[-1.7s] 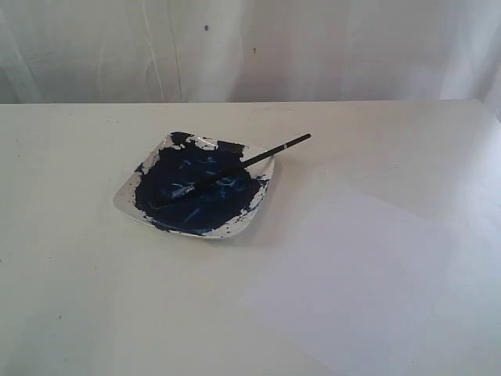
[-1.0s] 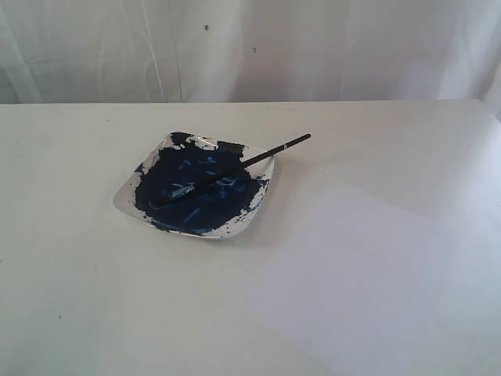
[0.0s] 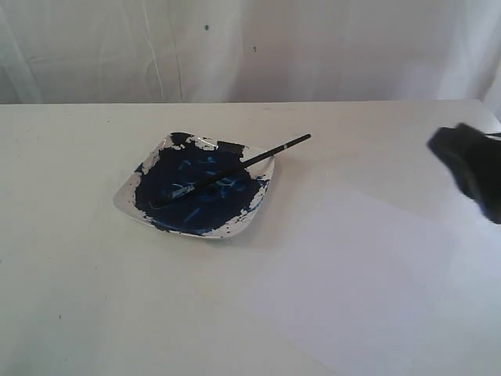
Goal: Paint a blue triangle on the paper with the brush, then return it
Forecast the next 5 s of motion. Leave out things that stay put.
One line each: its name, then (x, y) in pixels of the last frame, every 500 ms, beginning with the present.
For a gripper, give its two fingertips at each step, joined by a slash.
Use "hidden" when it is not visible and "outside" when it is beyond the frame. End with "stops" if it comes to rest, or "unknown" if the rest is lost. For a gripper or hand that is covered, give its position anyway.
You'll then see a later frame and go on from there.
robot's right gripper: (439, 138)/(439, 138) (333, 159)/(333, 159) (308, 156)/(308, 156) (278, 148)/(289, 164) (283, 142)/(294, 158) (277, 141)/(287, 157) (281, 142)/(290, 158) (278, 134)/(285, 150) stops

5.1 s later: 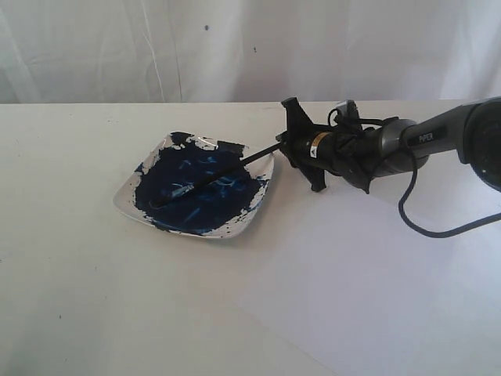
robot's right gripper: (279, 138)/(283, 147) (280, 140)/(282, 144) (306, 115)/(306, 115) (299, 111)/(299, 111) (273, 132)/(273, 132) (277, 136)/(286, 148) (274, 134)/(283, 148) (273, 132)/(282, 147) (274, 132)/(282, 147) (275, 131)/(282, 143) (276, 132)/(281, 142)

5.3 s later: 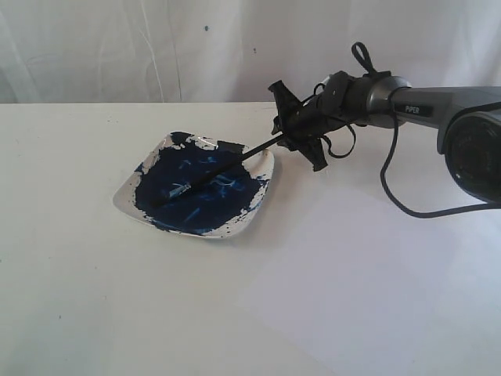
black paintbrush: (226, 166) (226, 166) (226, 166) (226, 166) (226, 166) (226, 167) (225, 162) (251, 115) (231, 80) (204, 65) (198, 45)
robot's right gripper: (276, 132)/(281, 142) (274, 130)/(282, 143) (274, 128)/(283, 144) (275, 130)/(283, 145) (275, 130)/(283, 144) (277, 135)/(280, 140) (277, 128)/(280, 133) (279, 43)/(285, 47) outside outside outside

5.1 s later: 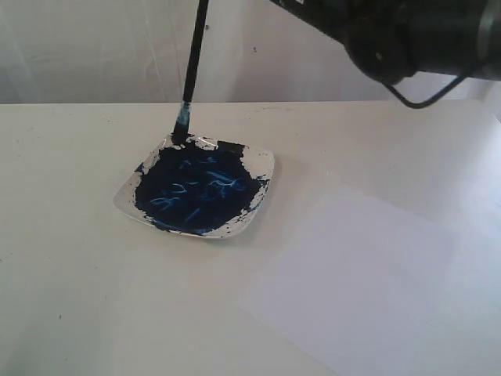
black paintbrush: (197, 41) (312, 38) (395, 86) (445, 115) (445, 115) (445, 115) (445, 115) (445, 115) (440, 113) (427, 116) (426, 122)
robot's left gripper: outside outside outside outside outside outside outside (112, 253)/(115, 254) (240, 197)/(241, 199) (249, 251)/(249, 254) (278, 288)/(279, 291)
robot's right gripper: outside outside outside outside outside outside outside outside outside (431, 13)/(441, 12) (449, 28)/(459, 27)

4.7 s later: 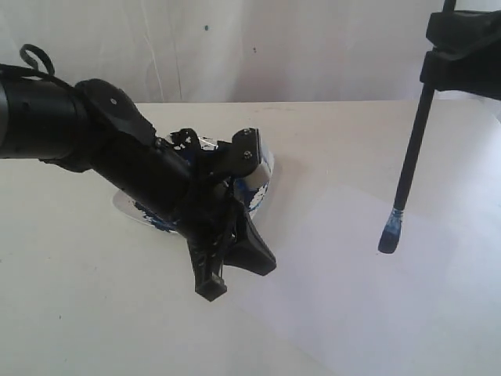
black paintbrush: (421, 120) (429, 123) (436, 126) (436, 126) (436, 126) (395, 130) (338, 146) (332, 156) (350, 154) (369, 142) (388, 130)
robot's left gripper: (269, 266)/(269, 269) (287, 287)/(288, 290) (280, 289)/(280, 292) (274, 300)/(274, 303) (272, 308)/(272, 311) (271, 309)/(271, 312) (270, 313)/(270, 315) stops
robot's right gripper: (434, 19)/(444, 18) (450, 27)/(461, 26) (450, 28)/(461, 26) (451, 28)/(461, 27) (451, 28)/(461, 27) (395, 48)/(404, 44) (333, 75)/(341, 72) (328, 86)/(335, 83) (348, 89)/(356, 86) (372, 86)/(380, 82) (387, 60)/(396, 56)

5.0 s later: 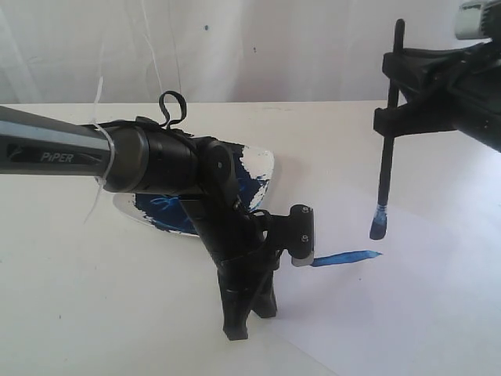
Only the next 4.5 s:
black paintbrush: (389, 129) (397, 138) (357, 148) (342, 153) (350, 158) (373, 165) (421, 177) (450, 159) (411, 132) (358, 150)
robot's right gripper: (389, 56)/(398, 53) (430, 61)/(439, 61) (370, 77)/(380, 77) (349, 83)/(358, 83) (361, 88)/(370, 88) (389, 91)/(399, 91) (444, 95)/(455, 96) (498, 61)/outside (436, 53)/(447, 55) (369, 80)/(378, 80)

